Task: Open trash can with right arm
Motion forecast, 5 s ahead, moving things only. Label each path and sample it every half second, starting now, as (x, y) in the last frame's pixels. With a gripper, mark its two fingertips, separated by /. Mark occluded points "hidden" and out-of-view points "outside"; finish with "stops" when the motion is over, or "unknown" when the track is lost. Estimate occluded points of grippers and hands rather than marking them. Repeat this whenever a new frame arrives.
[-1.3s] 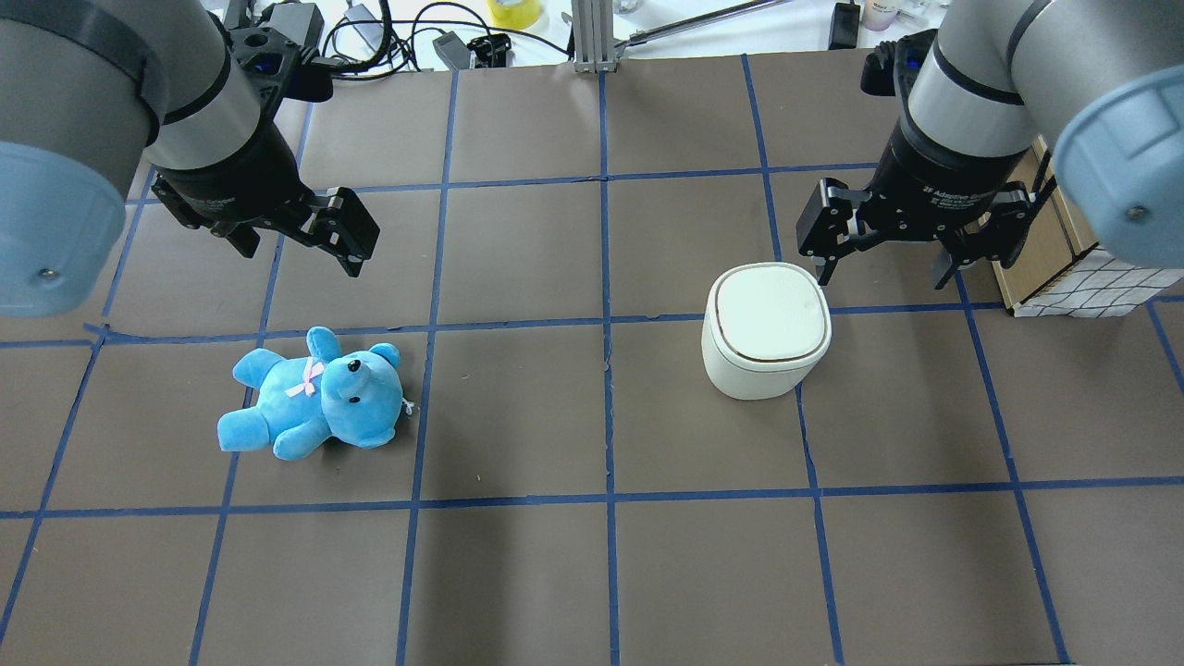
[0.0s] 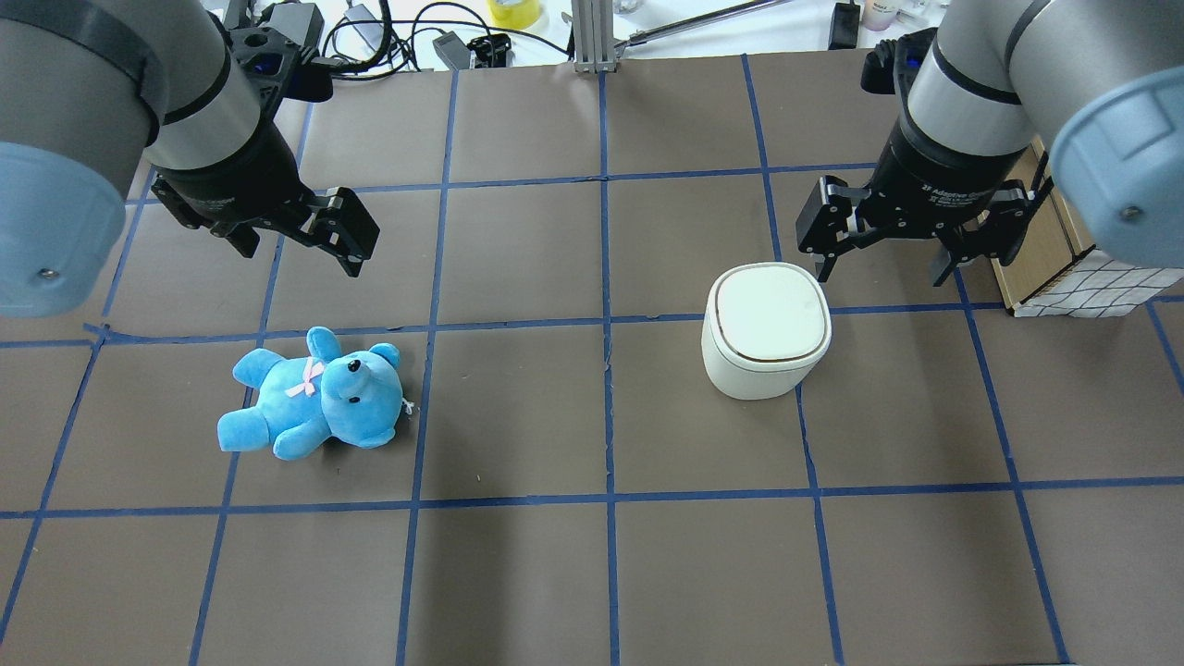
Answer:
robot's right gripper: (825, 275)/(930, 280) (824, 275)/(929, 279) (823, 276)/(927, 280) (822, 276)/(926, 281) (822, 275)/(926, 280) (828, 272)/(910, 275) (850, 282)/(865, 283) (836, 293)/(836, 293) (816, 308)/(817, 308) stops

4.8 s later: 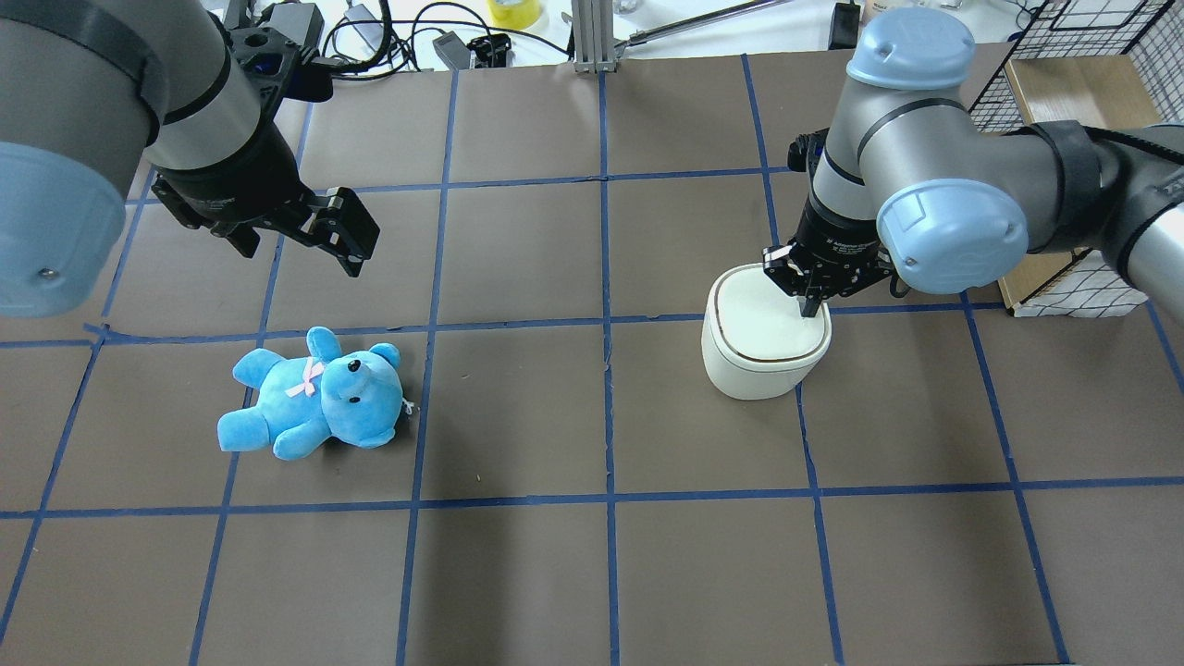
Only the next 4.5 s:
robot's right gripper: (810, 311)/(810, 311) (808, 313)/(808, 313) (809, 305)/(810, 305) (803, 251)/(842, 252) (800, 233)/(893, 237) (818, 250)/(920, 254) (827, 249)/(934, 253) stops

